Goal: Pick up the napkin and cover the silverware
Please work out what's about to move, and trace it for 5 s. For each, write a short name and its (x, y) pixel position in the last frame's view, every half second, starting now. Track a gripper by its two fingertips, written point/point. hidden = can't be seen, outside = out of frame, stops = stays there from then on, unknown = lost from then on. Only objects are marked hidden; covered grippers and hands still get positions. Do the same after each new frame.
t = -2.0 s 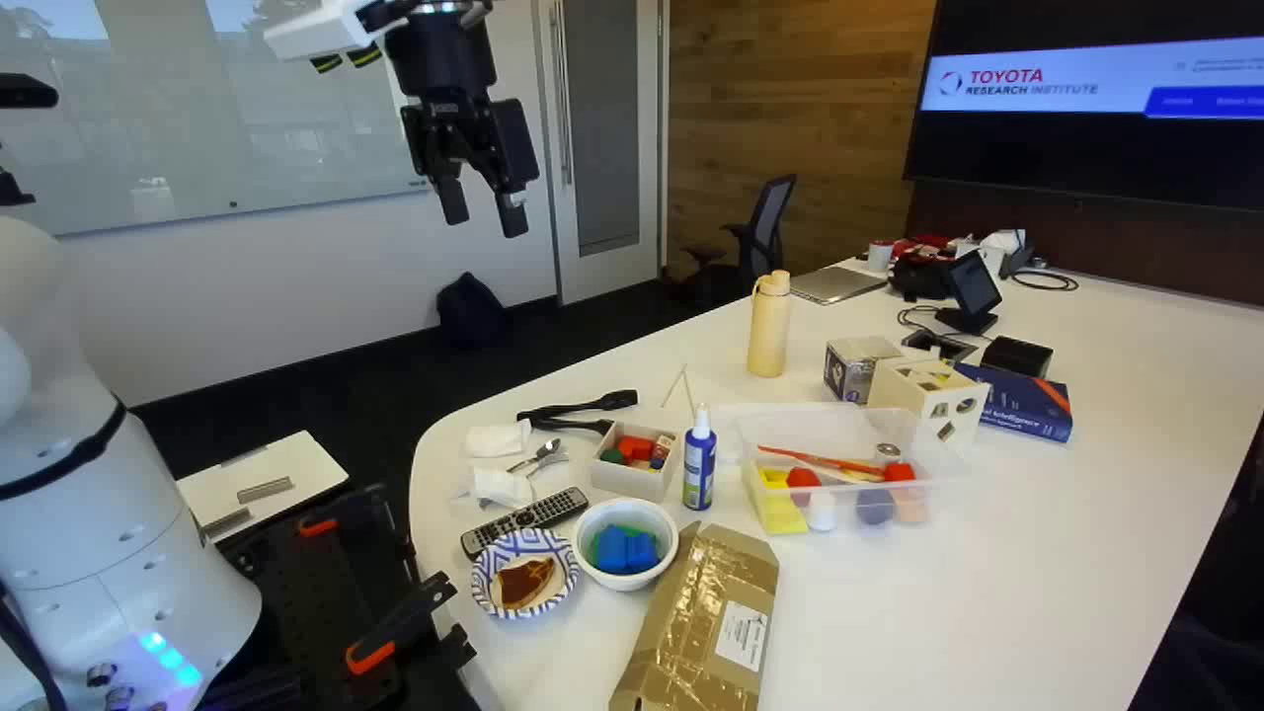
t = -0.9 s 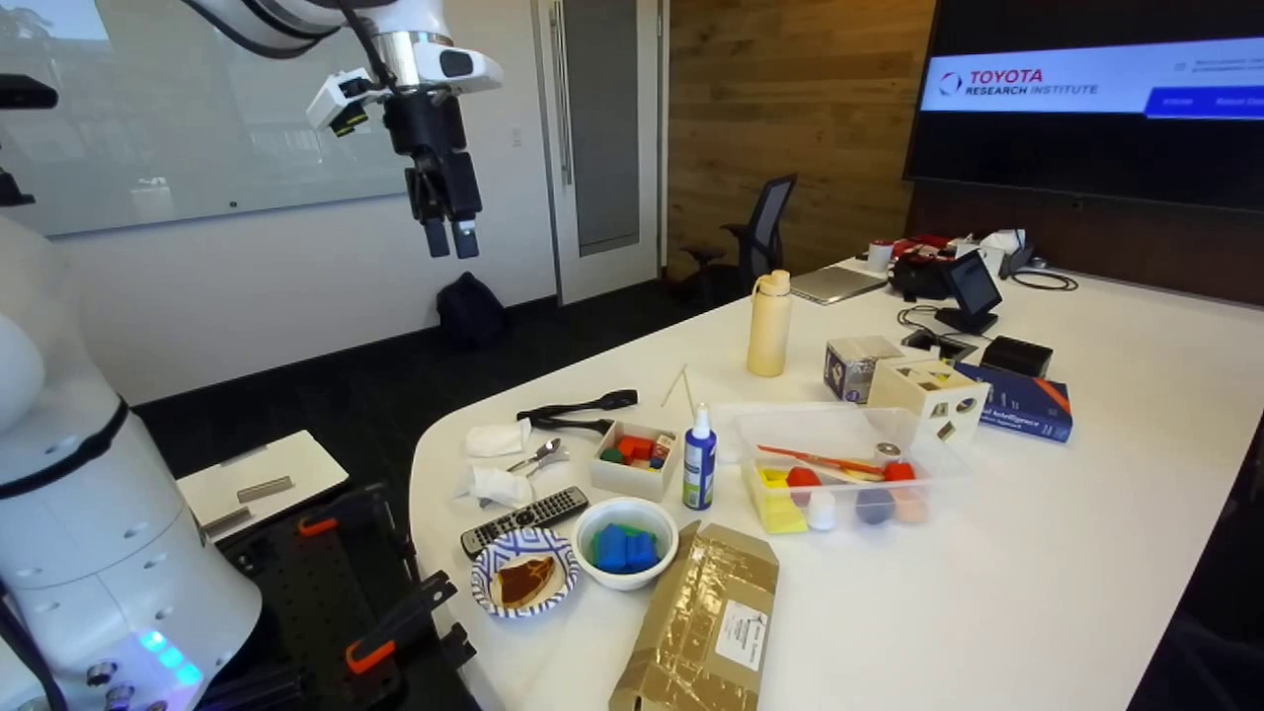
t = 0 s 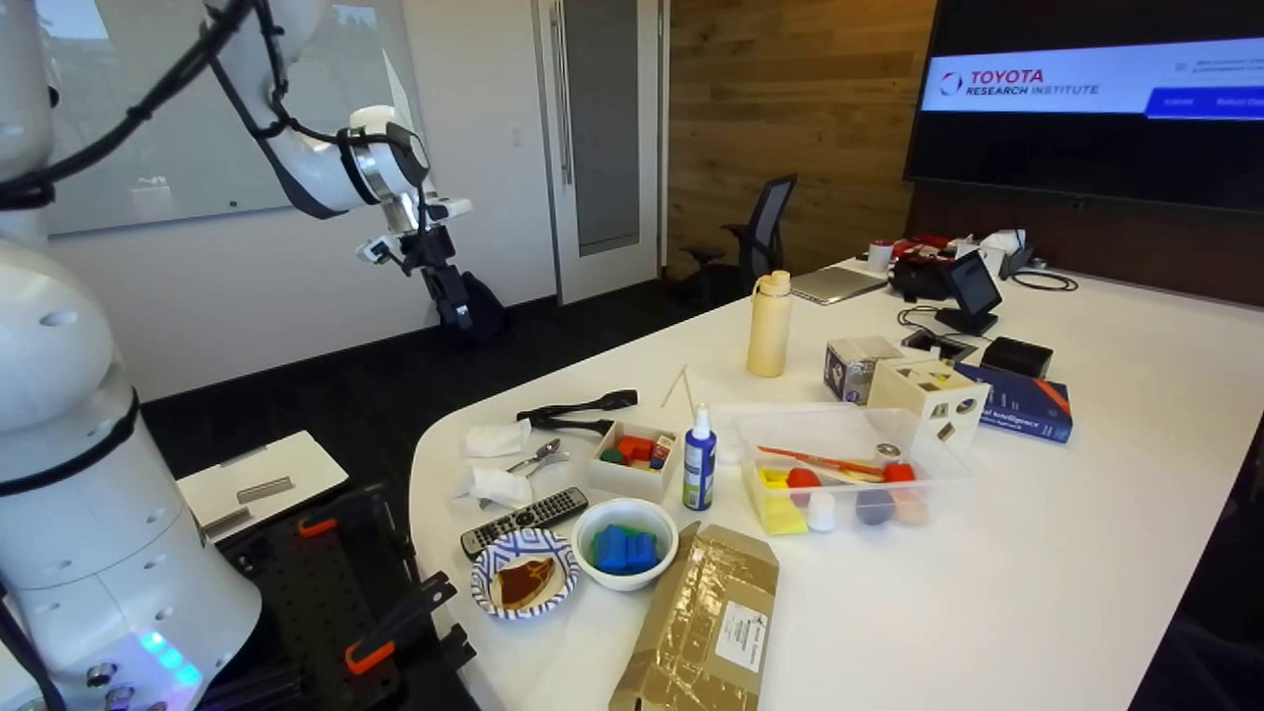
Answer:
gripper: (467, 326)/(453, 321) (484, 385)/(471, 377) (492, 402)/(481, 392) (494, 397)/(485, 390) (501, 417)/(493, 412) (498, 424)/(491, 420) (495, 434)/(488, 431) (490, 435)/(484, 435) (489, 433)/(485, 435) (495, 430)/(495, 433) (495, 438)/(495, 439)

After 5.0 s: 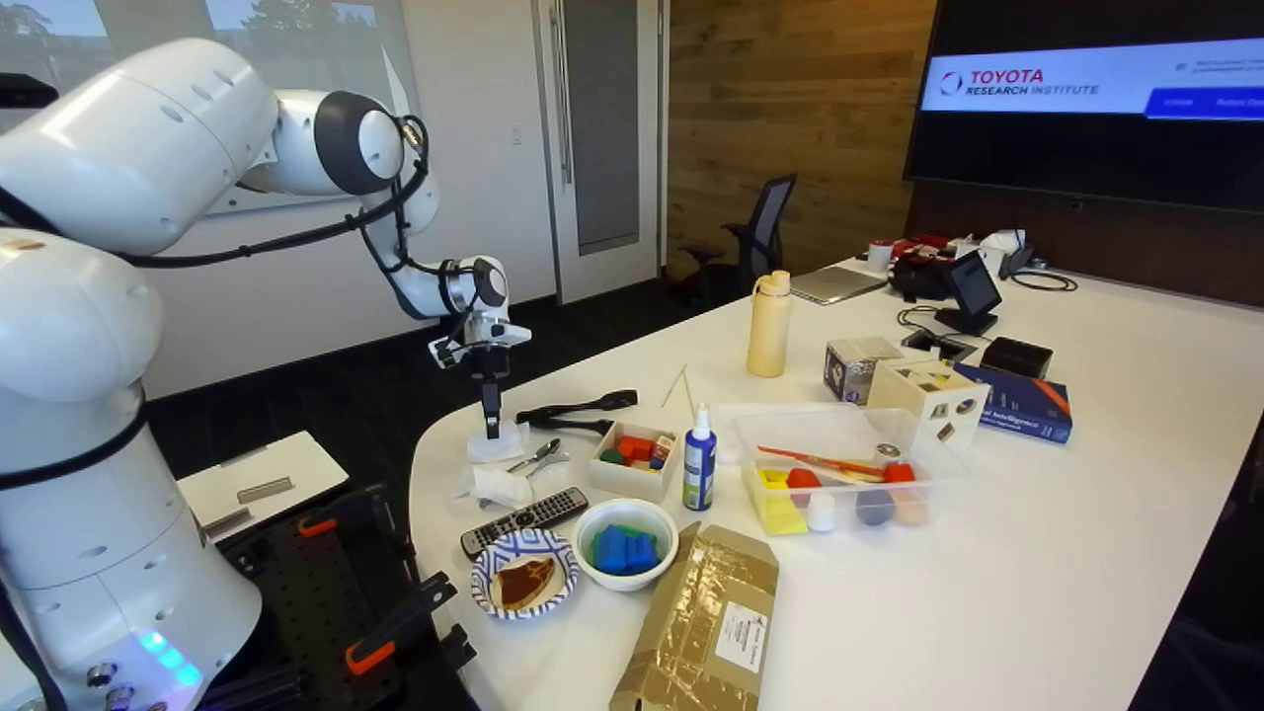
white napkin: (496, 442) (494, 442) (488, 450) (476, 473) (478, 460) (483, 467) stops
gripper: (495, 438)/(495, 439) (493, 441)/(493, 441) (481, 452)/(482, 452) (456, 481)/(460, 482) (458, 459)/(471, 461) (463, 403)/(478, 404) (457, 405)/(473, 404) (458, 449)/(473, 439) (461, 461)/(476, 448) (463, 466)/(471, 458) (466, 467)/(466, 466)

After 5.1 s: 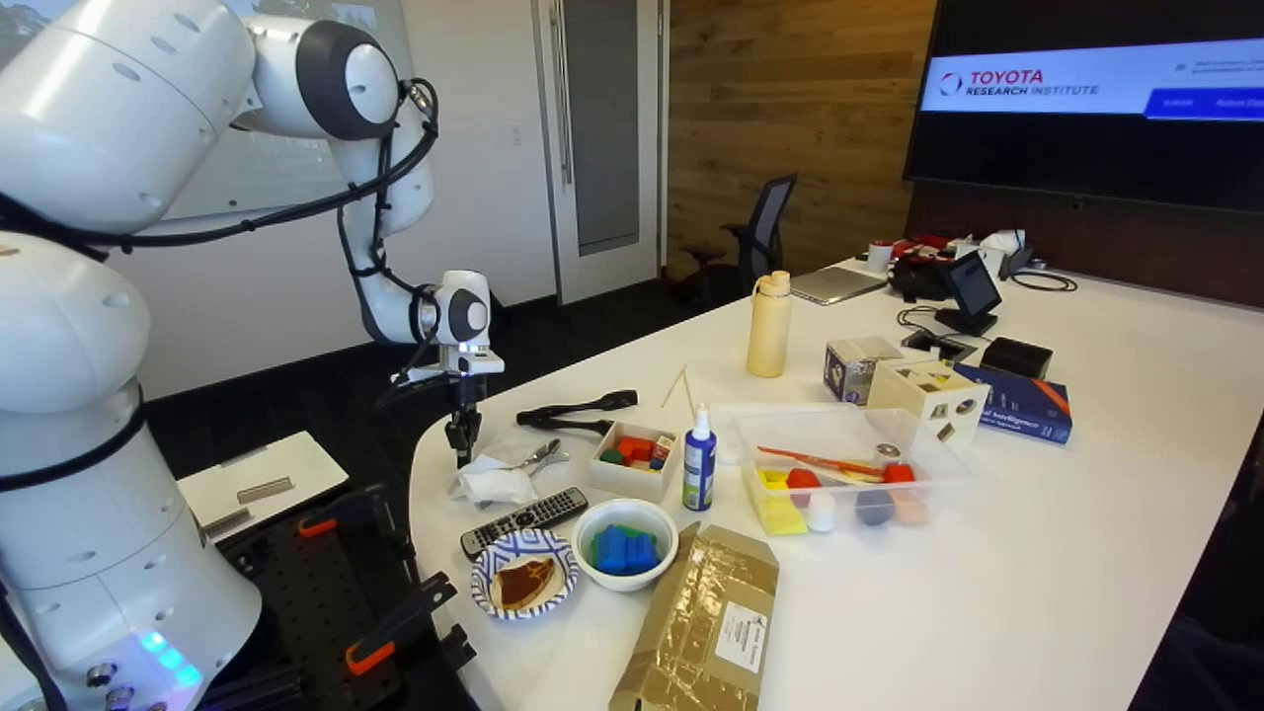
gripper: (466, 467)/(466, 467) (470, 458)/(471, 458) (468, 445)/(471, 441) (461, 457)/(471, 446) (459, 465)/(470, 453) (462, 468)/(466, 464) (464, 467)/(464, 467) (469, 454)/(469, 454) (469, 447)/(473, 443) (462, 460)/(472, 450) (457, 469)/(468, 460)

